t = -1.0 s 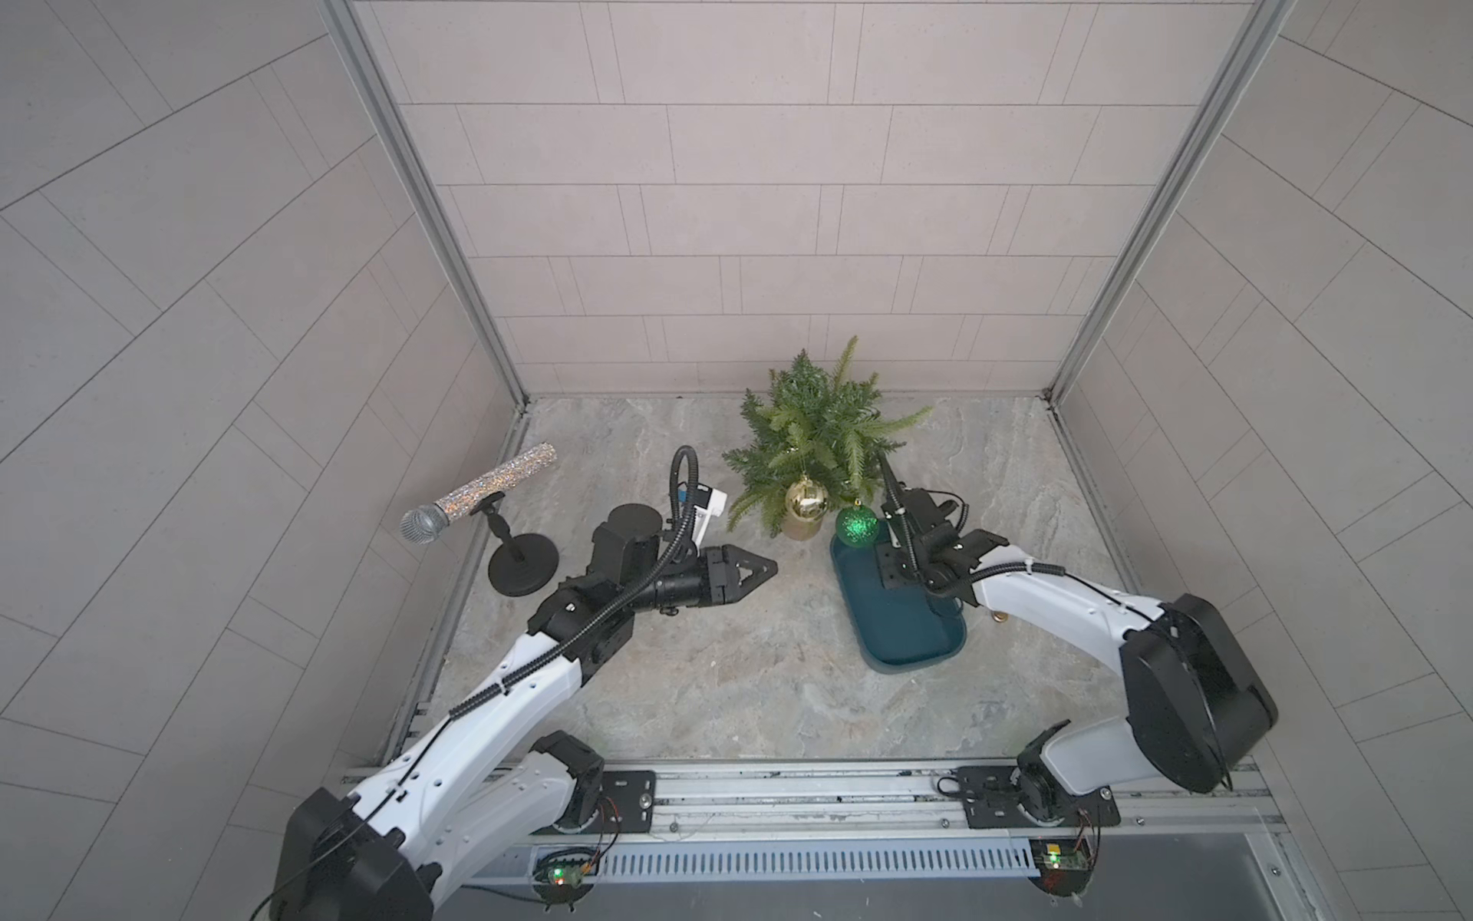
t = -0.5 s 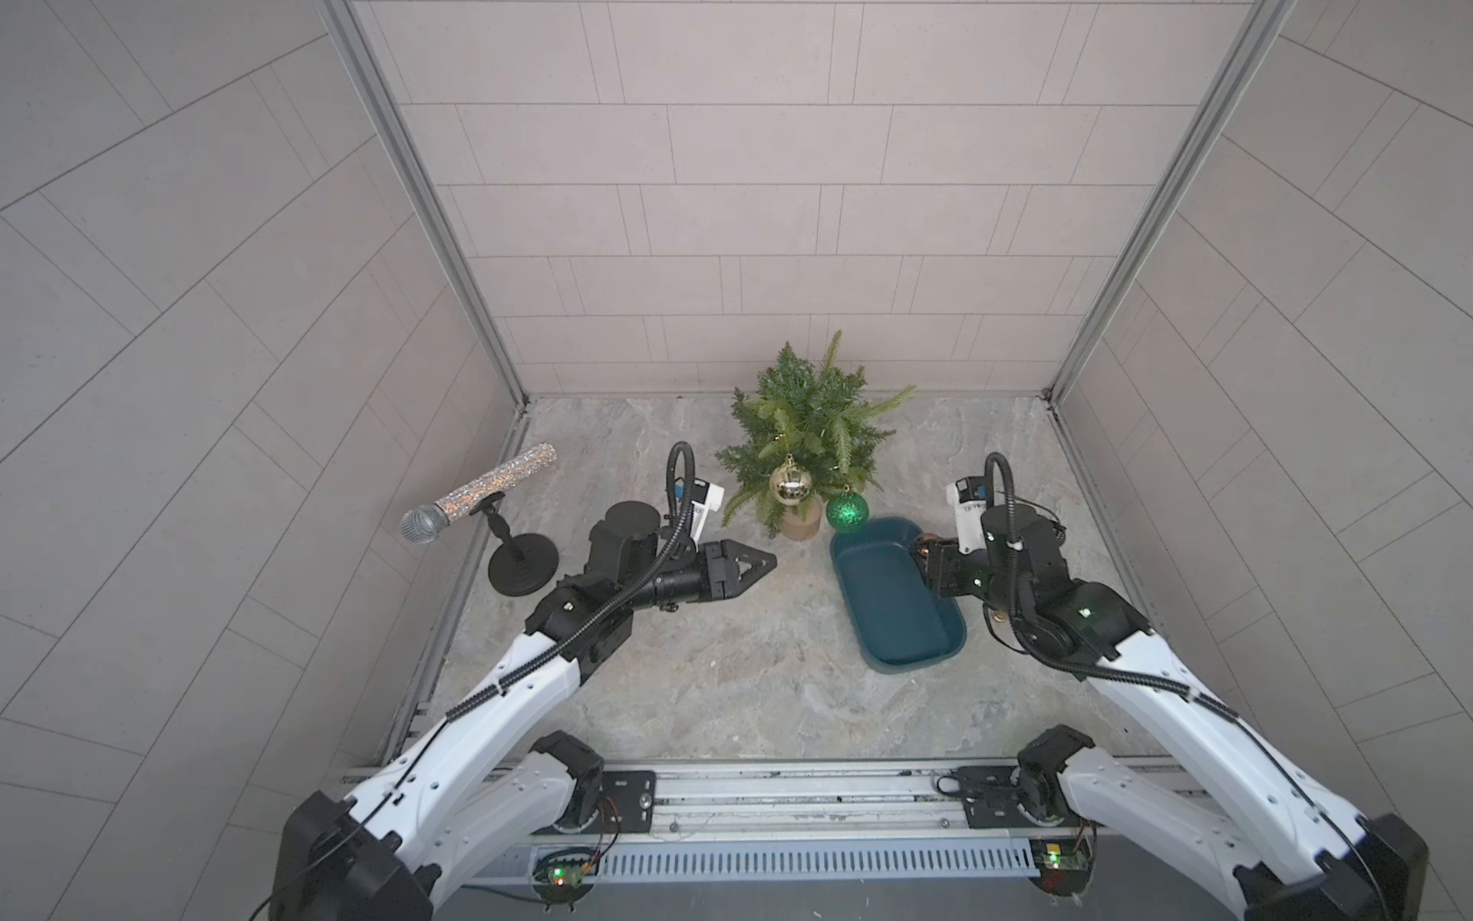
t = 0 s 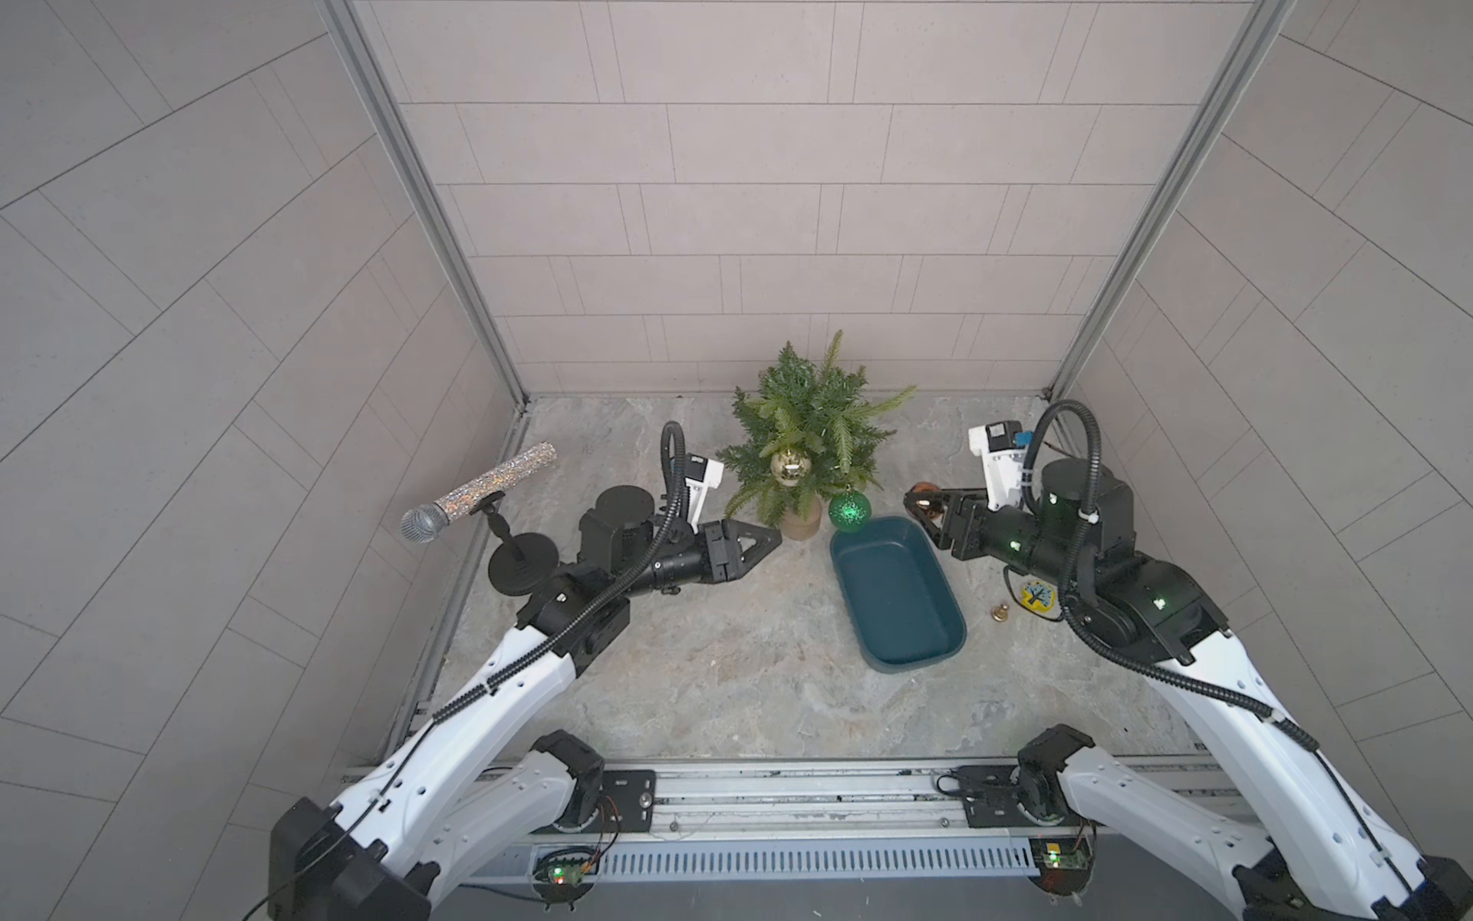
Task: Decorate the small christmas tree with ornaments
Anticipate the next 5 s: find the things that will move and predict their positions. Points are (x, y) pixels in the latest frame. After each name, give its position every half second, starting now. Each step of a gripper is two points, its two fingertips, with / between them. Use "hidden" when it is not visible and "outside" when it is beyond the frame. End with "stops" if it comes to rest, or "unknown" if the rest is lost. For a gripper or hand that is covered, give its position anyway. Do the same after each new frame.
shiny copper ball ornament: (923, 500) (914, 427) (909, 364) (923, 373) (937, 368) (930, 373) (928, 375) (932, 380) (930, 405) (914, 435) (909, 401)
left gripper: (780, 534)/(780, 541) (788, 516)/(788, 523) (794, 502)/(794, 509) (796, 502)/(796, 509) (796, 502)/(796, 509) (796, 502)/(796, 509) (796, 502)/(796, 509) (796, 502)/(796, 509) (796, 502)/(796, 509) (796, 504)/(796, 511) (774, 526)/(773, 534)
right gripper: (916, 495)/(916, 511) (914, 418)/(910, 434) (916, 352)/(909, 368) (922, 360)/(917, 376) (941, 355)/(934, 373) (930, 357)/(923, 373) (928, 359)/(923, 373) (932, 364)/(928, 378) (934, 371)/(930, 380) (939, 391)/(934, 414) (931, 471)/(927, 483)

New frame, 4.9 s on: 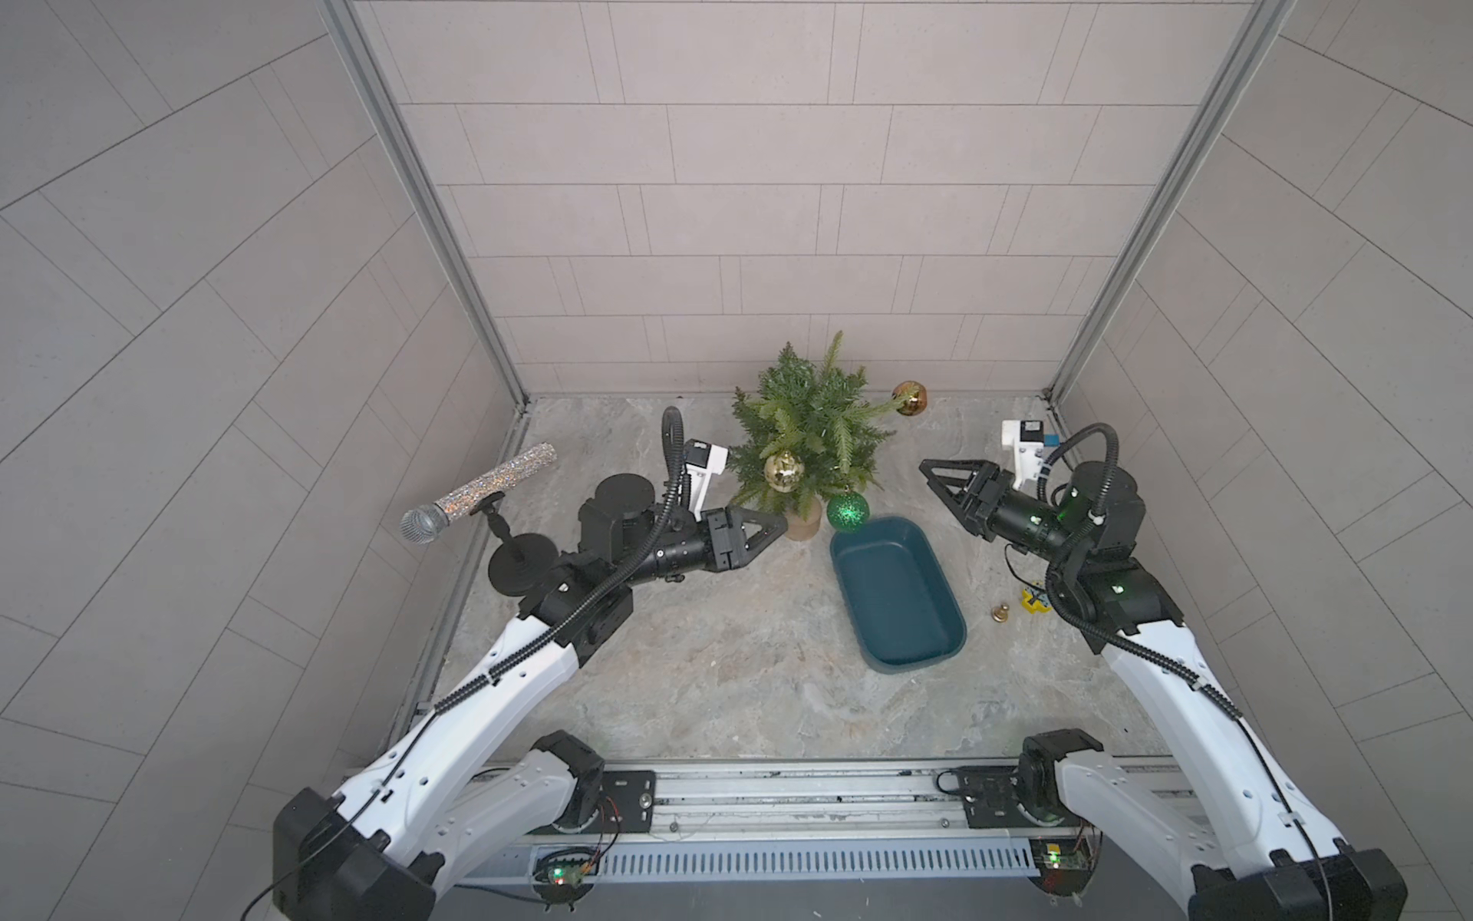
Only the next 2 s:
shiny copper ball ornament: (909, 398) (907, 412) (900, 426) stops
left gripper: (787, 520)/(787, 527) (720, 547)/(718, 560) (638, 534)/(656, 541) (594, 521)/(628, 522) (605, 523)/(642, 520)
right gripper: (923, 460)/(918, 470) (965, 512)/(962, 537) (975, 538)/(1028, 561) (969, 539)/(1062, 557) (960, 523)/(1050, 539)

